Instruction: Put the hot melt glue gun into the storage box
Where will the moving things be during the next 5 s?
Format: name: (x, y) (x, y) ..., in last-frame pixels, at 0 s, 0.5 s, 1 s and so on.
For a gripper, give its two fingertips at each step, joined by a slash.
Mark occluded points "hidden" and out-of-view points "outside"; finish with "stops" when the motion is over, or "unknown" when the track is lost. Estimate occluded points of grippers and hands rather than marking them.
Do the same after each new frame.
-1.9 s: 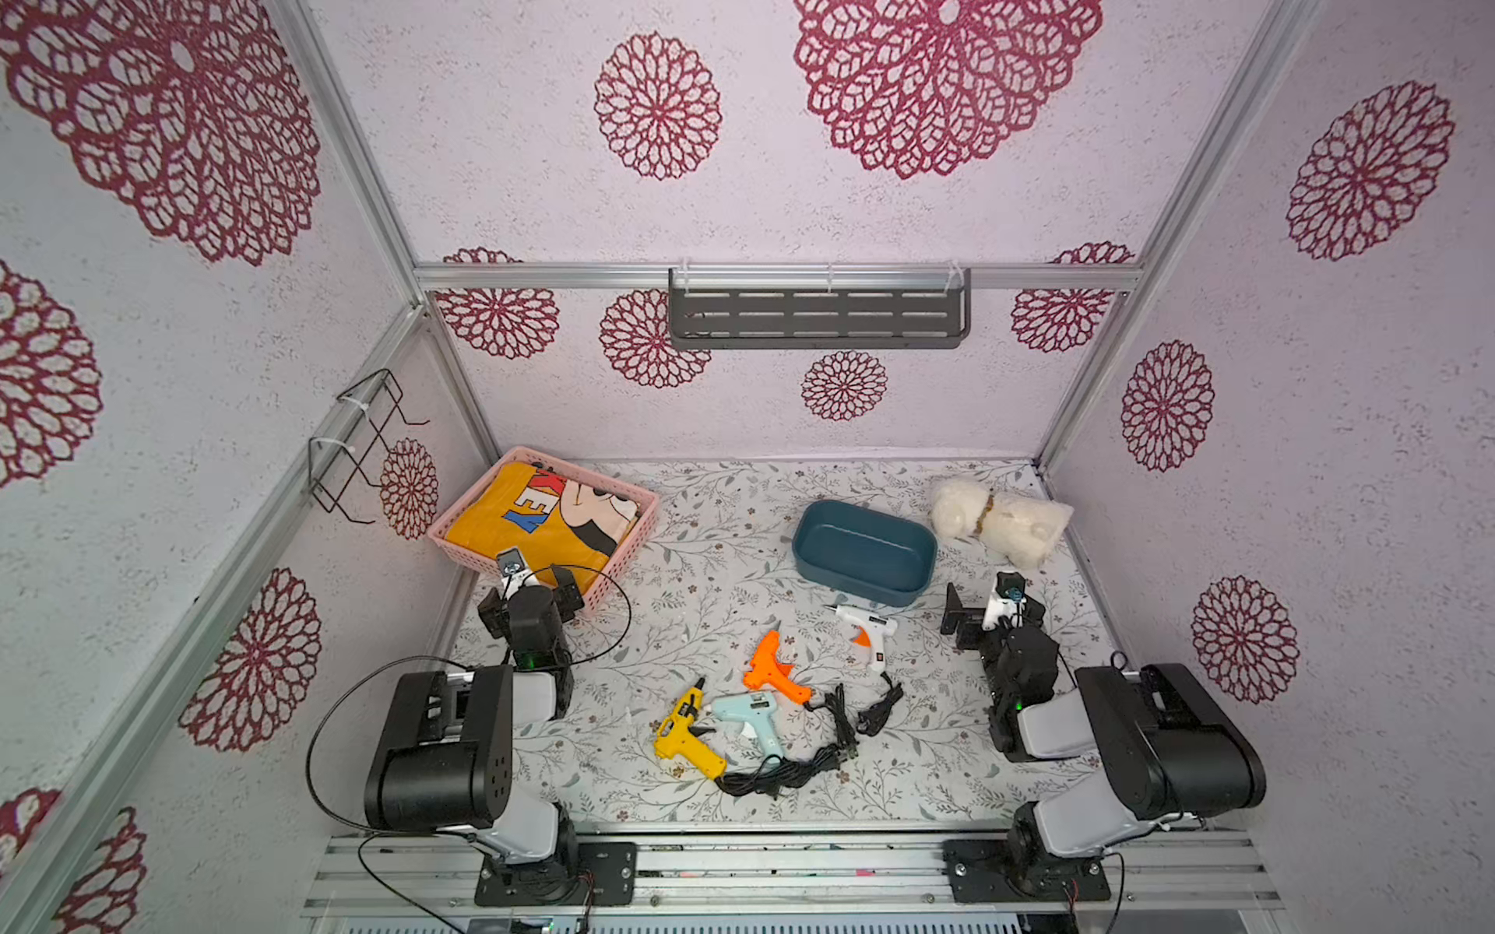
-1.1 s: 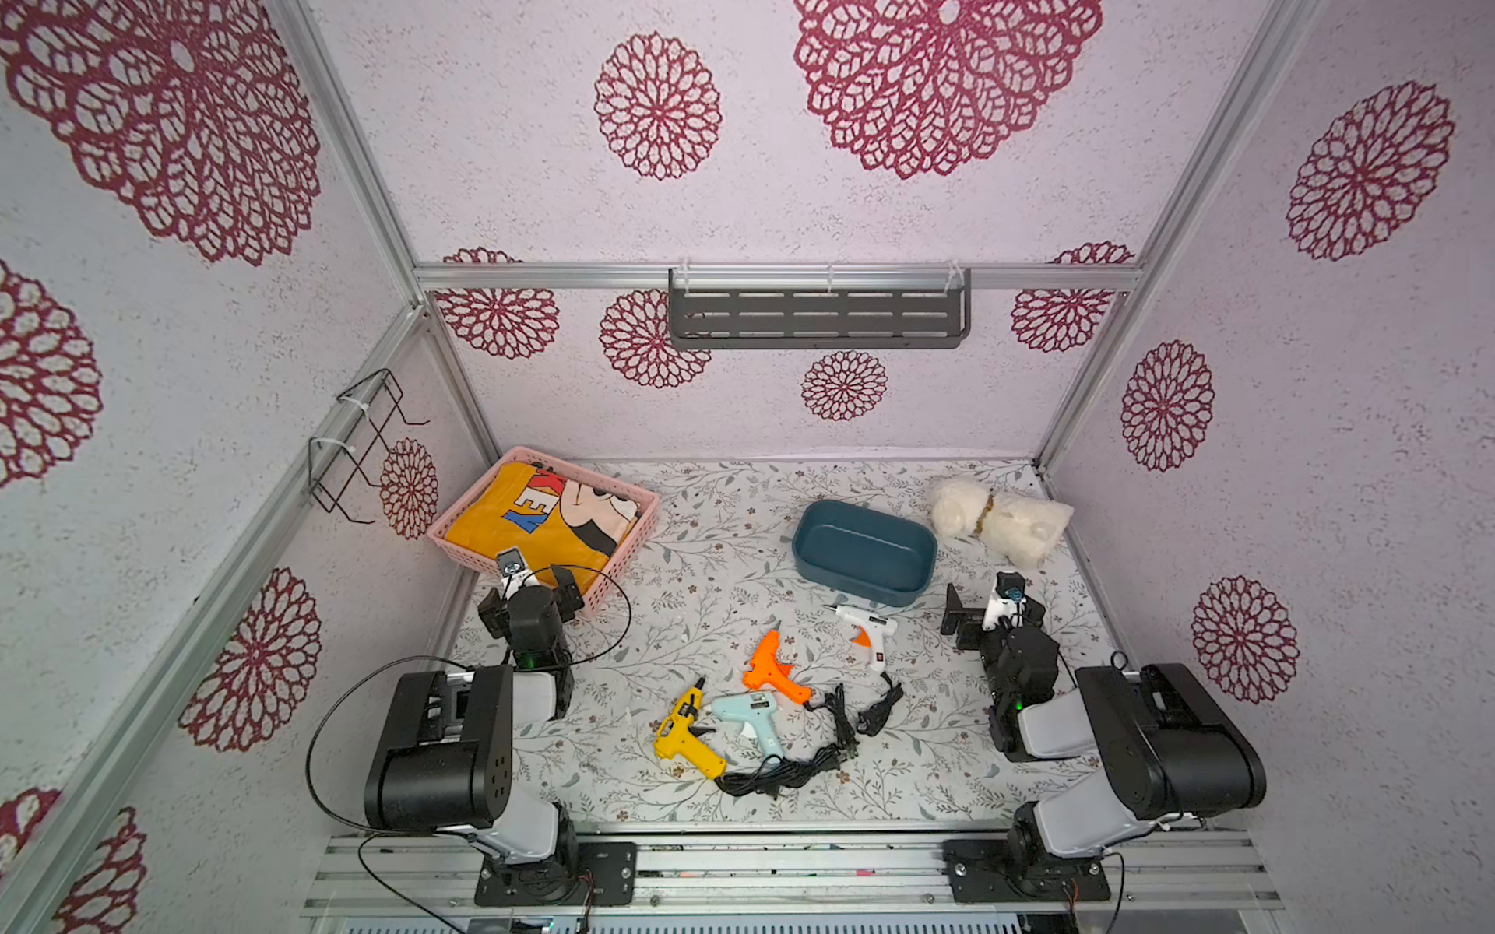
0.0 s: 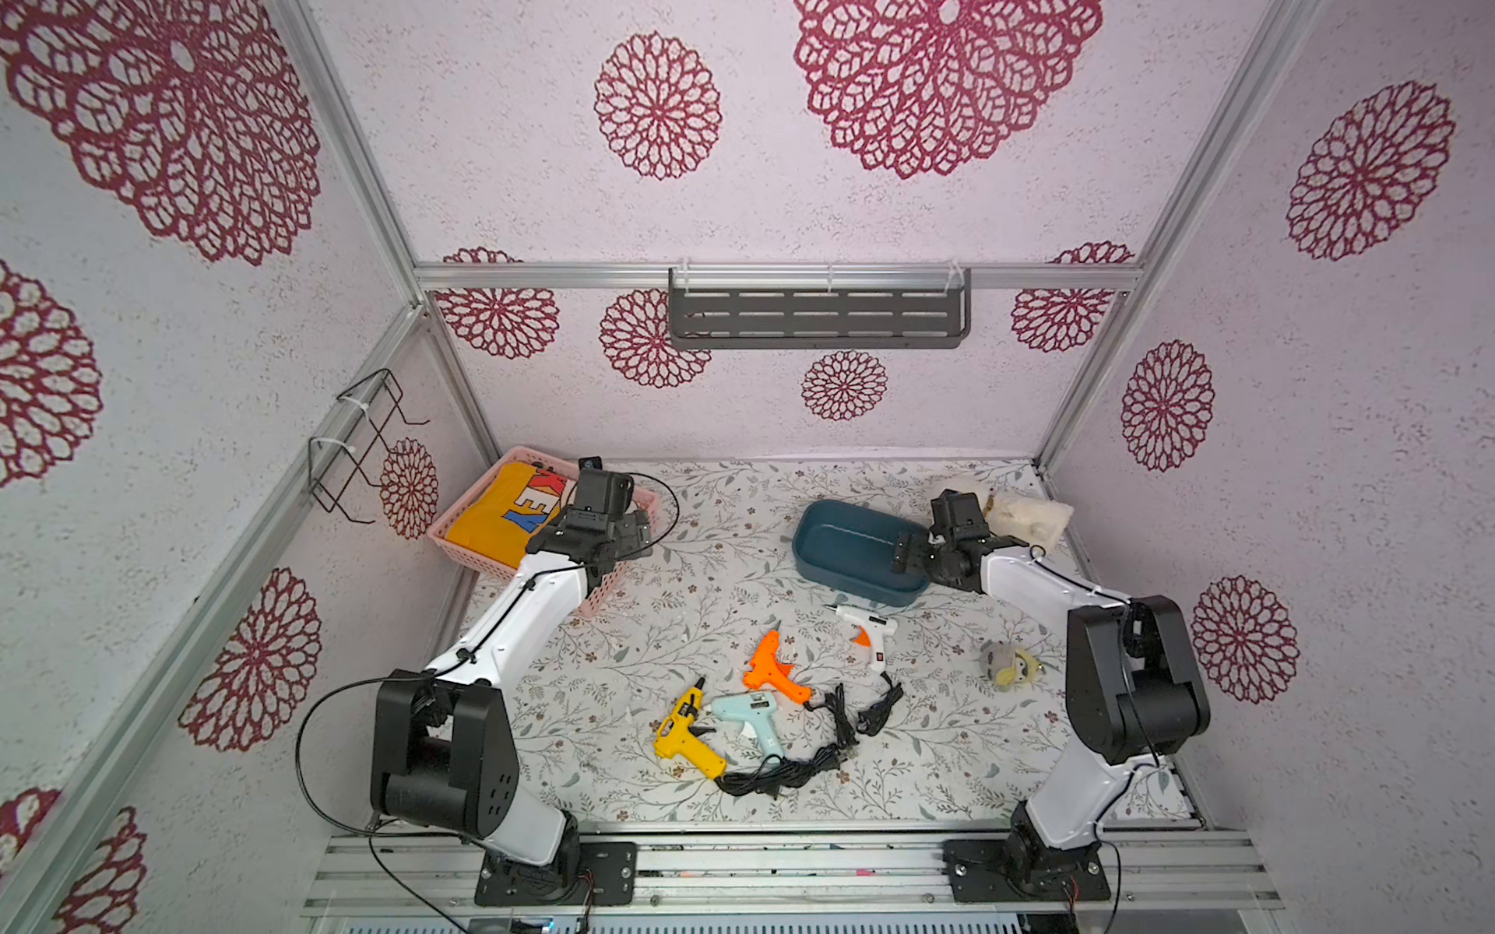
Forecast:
teal storage box: (864, 551) (864, 551) (813, 558) (779, 566) stops
yellow glue gun: (687, 733) (687, 733) (687, 733) (687, 733) (687, 733) (687, 733) (688, 735) (689, 740) (691, 745) (678, 701) (659, 553)
robot's left gripper: (578, 538)/(635, 530) (593, 548)/(642, 543) (594, 546)/(638, 541) (604, 565)/(649, 560) (630, 675)/(680, 660) (655, 751)/(707, 721) (673, 762)/(719, 730) (679, 773)/(720, 744) (684, 773)/(711, 754) (691, 739)/(711, 727) (660, 569)/(675, 550)
robot's right gripper: (896, 555)/(944, 568) (909, 572)/(932, 578) (880, 555)/(883, 556) (831, 564)/(839, 564) (854, 520)/(886, 522) (873, 562)/(906, 564) (885, 568)/(918, 570) (888, 577)/(921, 579) (888, 579)/(921, 581) (887, 571)/(921, 573) (884, 563)/(917, 566)

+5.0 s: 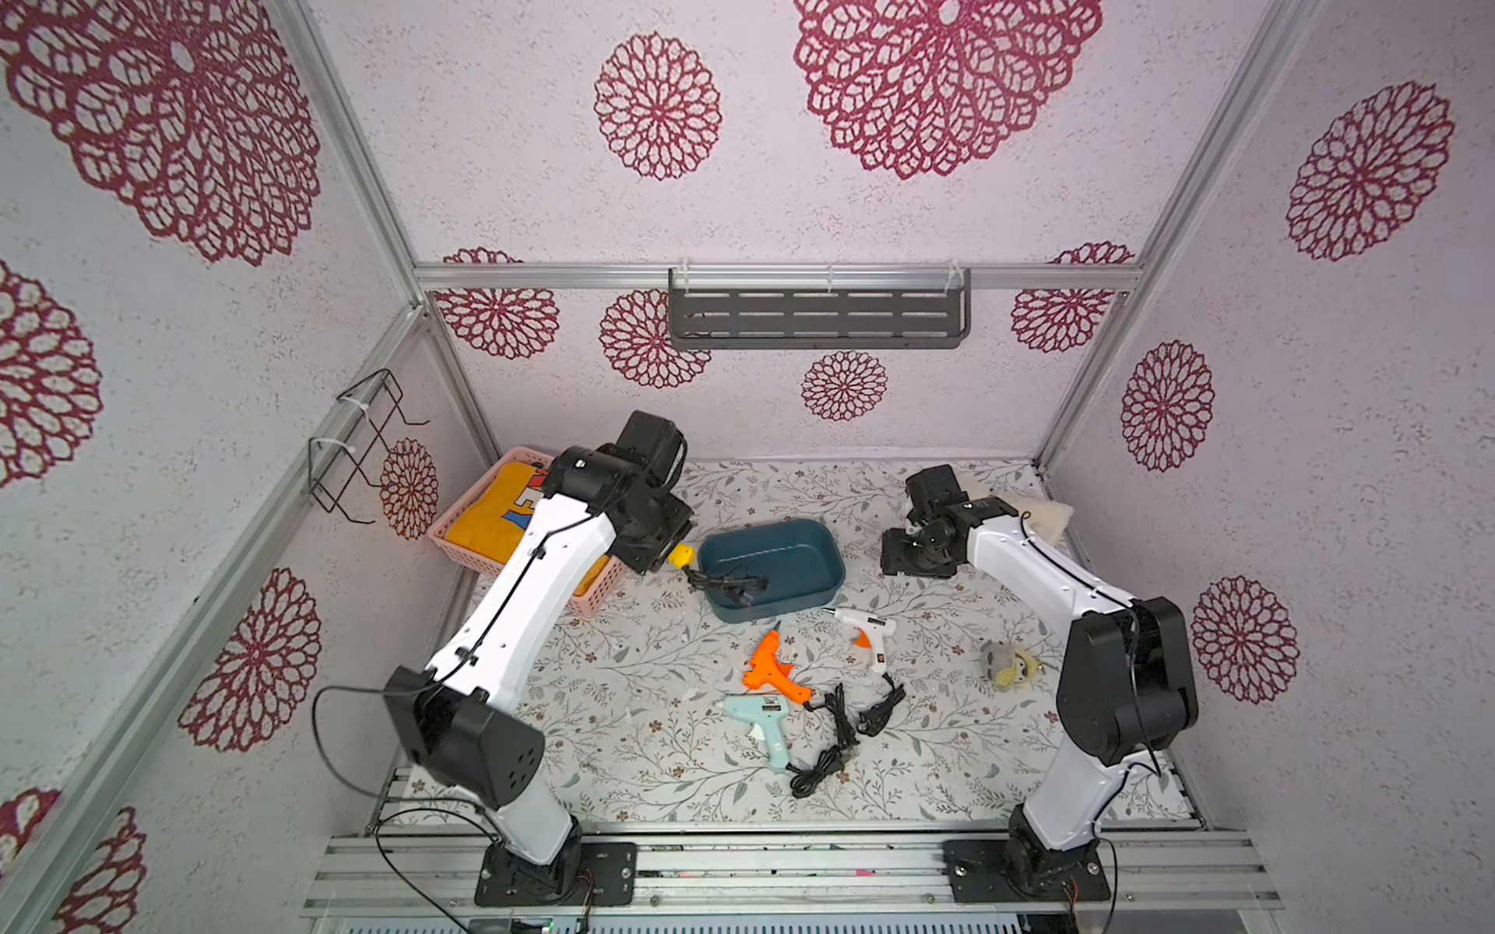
yellow glue gun: (659, 539) (722, 511) (753, 546) (747, 567) (733, 572) (728, 574) (726, 574) hidden (726, 574) stops
robot's left gripper: (664, 557)/(679, 539) (733, 526)/(738, 508) (770, 556)/(774, 538) (756, 580)/(759, 562) (742, 584)/(744, 566) (748, 588)/(753, 555) (726, 546)/(747, 509) (726, 619)/(773, 625) (716, 557)/(748, 561) (705, 536)/(708, 535) (706, 527)/(708, 527)
robot's right gripper: (883, 562)/(916, 565) (886, 566)/(919, 571) (892, 563)/(925, 568) (894, 573)/(927, 579) (898, 571)/(932, 577) (899, 575)/(933, 581) (901, 579)/(936, 586) stops

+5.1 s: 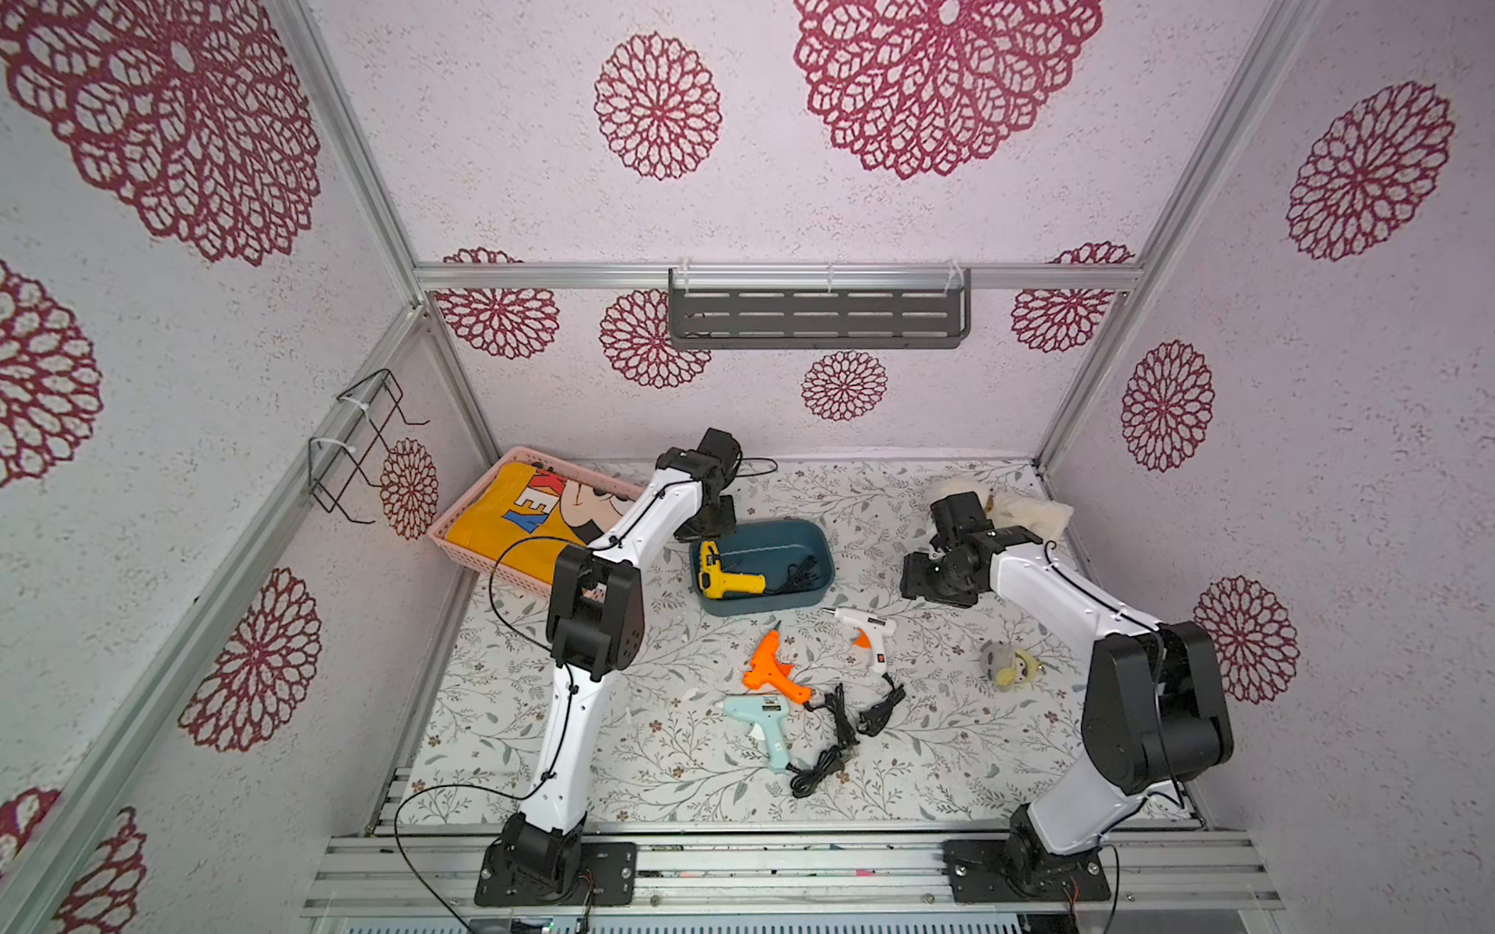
orange glue gun: (773, 670) (773, 670) (773, 670) (773, 670) (773, 670) (773, 670) (771, 670) (766, 675) (772, 619) (737, 549) (731, 547)
robot's left gripper: (707, 538)/(708, 538) (695, 555)/(712, 553) (741, 588)/(774, 594) (750, 626)/(783, 640) (749, 633)/(779, 648) (752, 640)/(779, 653) (751, 645)/(778, 656) (753, 650)/(770, 657) (755, 592)/(775, 596) (703, 523)/(722, 519) (700, 534)/(718, 529)

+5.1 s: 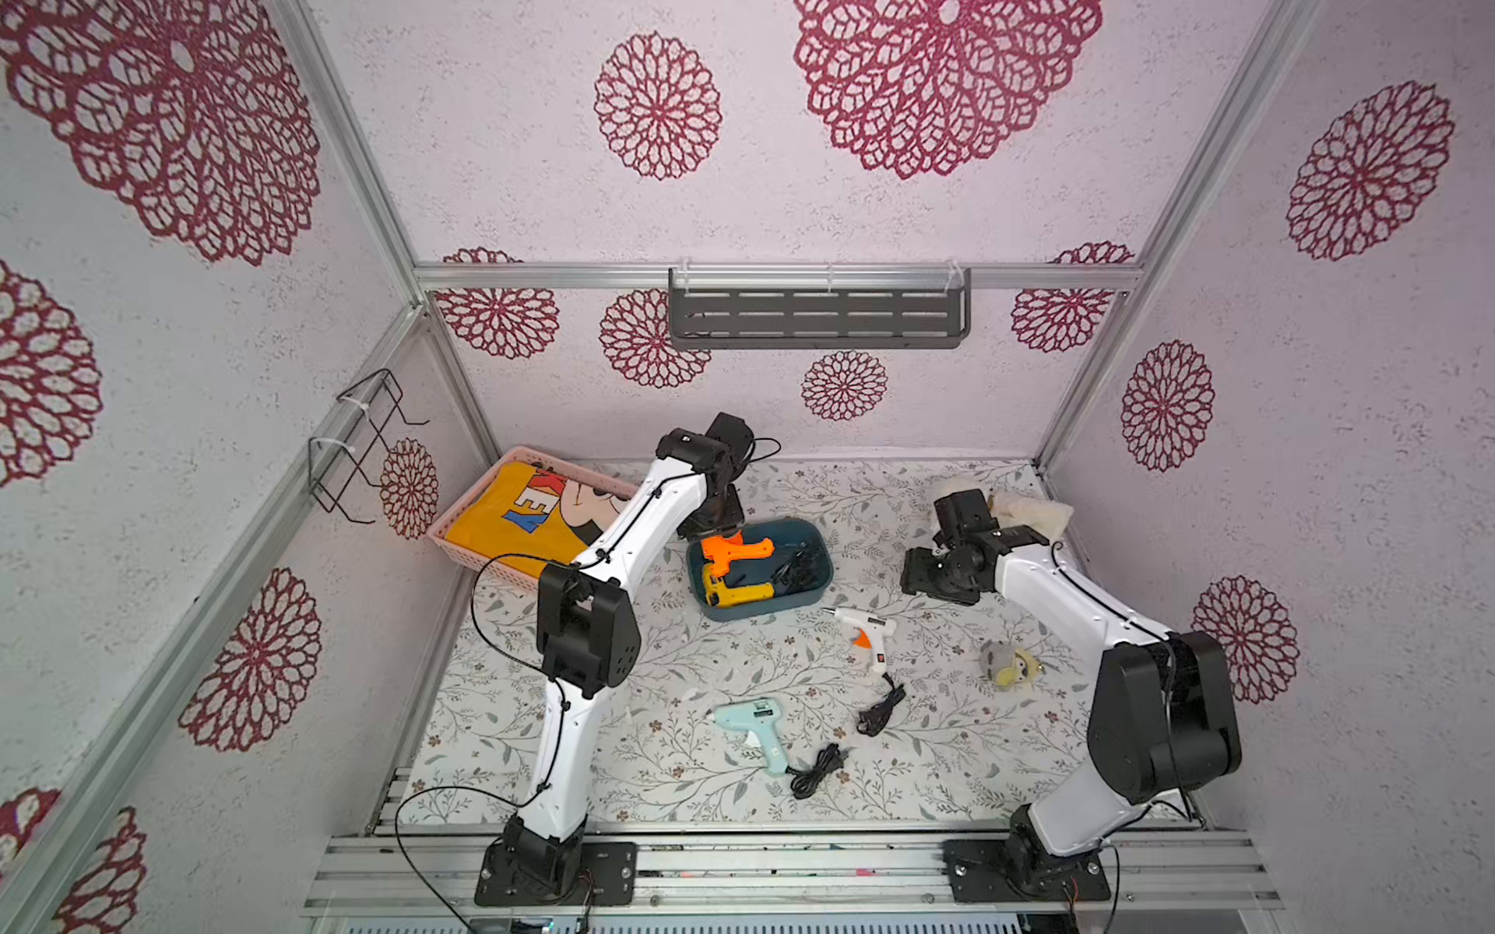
orange glue gun: (731, 549) (733, 567) (733, 573) stops
white glue gun: (869, 630) (869, 630) (869, 630) (869, 630) (869, 630) (871, 630) (863, 608) (848, 570) (821, 584) (808, 584) (802, 584)
robot's left gripper: (699, 535)/(716, 530) (705, 550)/(722, 545) (707, 564)/(723, 559) (699, 573)/(731, 567) (702, 535)/(746, 525) (676, 541)/(721, 531) (674, 538)/(719, 530) (735, 530)/(776, 522) (785, 539)/(813, 524) (812, 559)/(835, 544) (818, 579)/(830, 574)
robot's right gripper: (903, 581)/(939, 589) (903, 582)/(940, 590) (903, 582)/(939, 590) (900, 575)/(937, 583) (880, 619)/(917, 624) (865, 661)/(900, 662) (883, 656)/(895, 655) (864, 601)/(874, 595) (838, 609)/(847, 601) (825, 612)/(833, 604) (820, 611)/(828, 603)

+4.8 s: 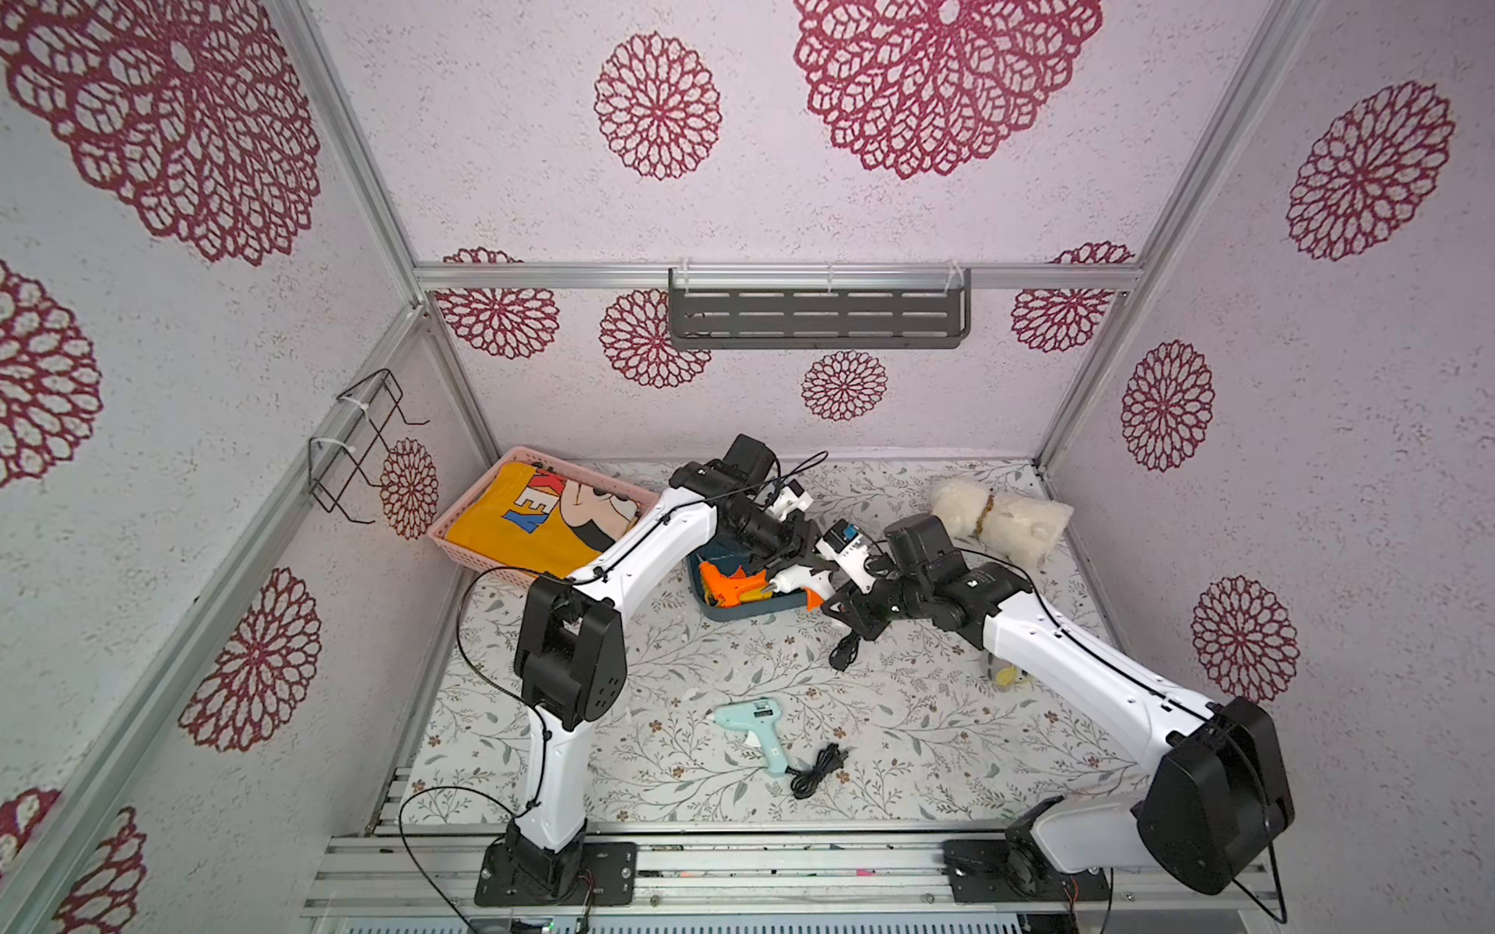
white glue gun: (804, 584) (799, 585) (748, 556) (744, 507) (749, 522) (749, 538) (745, 559) (742, 569) stops
robot's left gripper: (818, 579)/(839, 567) (814, 577)/(826, 572) (733, 540)/(744, 531) (730, 481)/(737, 470) (735, 512)/(742, 501) (738, 524)/(747, 514) (733, 550)/(742, 542) (725, 563)/(748, 549) (713, 544)/(747, 531) (718, 569)/(724, 568) (720, 581)/(725, 579)
robot's right gripper: (823, 608)/(831, 600) (819, 610)/(827, 602) (825, 582)/(848, 564) stops

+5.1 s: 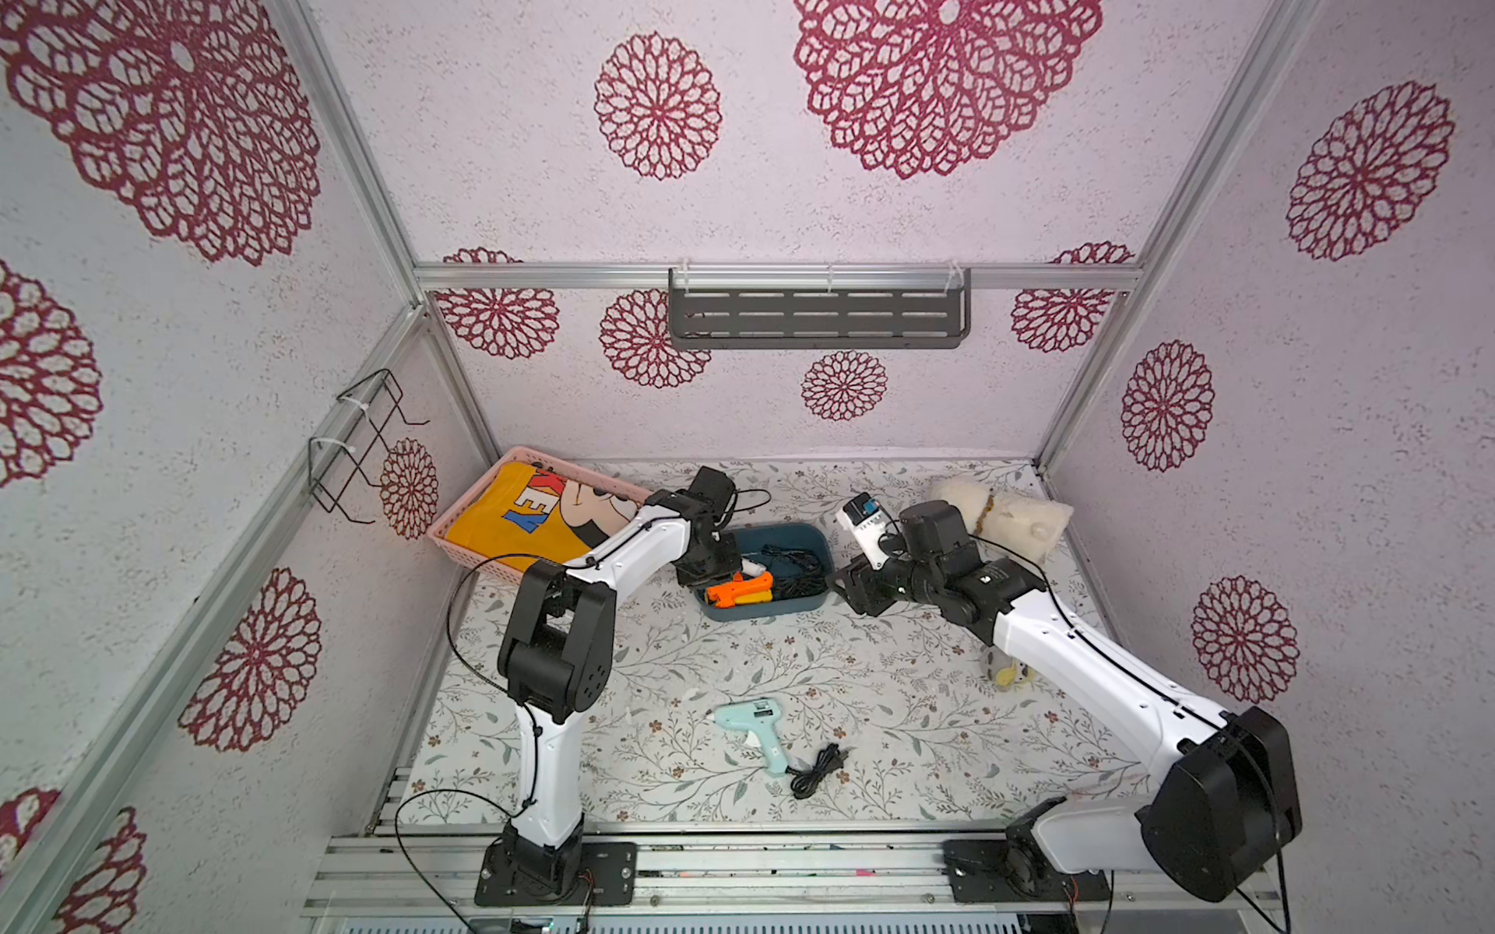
robot's left gripper: (719, 581)/(726, 579) (702, 534)/(734, 523) (706, 565)/(723, 560) (724, 572)/(734, 569) (733, 570)/(742, 568) (732, 564)/(742, 561) (713, 566)/(746, 560) (688, 538)/(726, 529) (665, 631)/(704, 617) (637, 649)/(677, 627) (624, 660)/(663, 636)
robot's right gripper: (828, 581)/(853, 564) (827, 582)/(852, 564) (826, 583)/(851, 566) (826, 583)/(851, 566) (823, 575)/(848, 558) (822, 577)/(847, 559) (822, 576)/(847, 559) (816, 586)/(840, 568) (791, 666)/(812, 642) (769, 720)/(792, 689) (754, 760)/(777, 732)

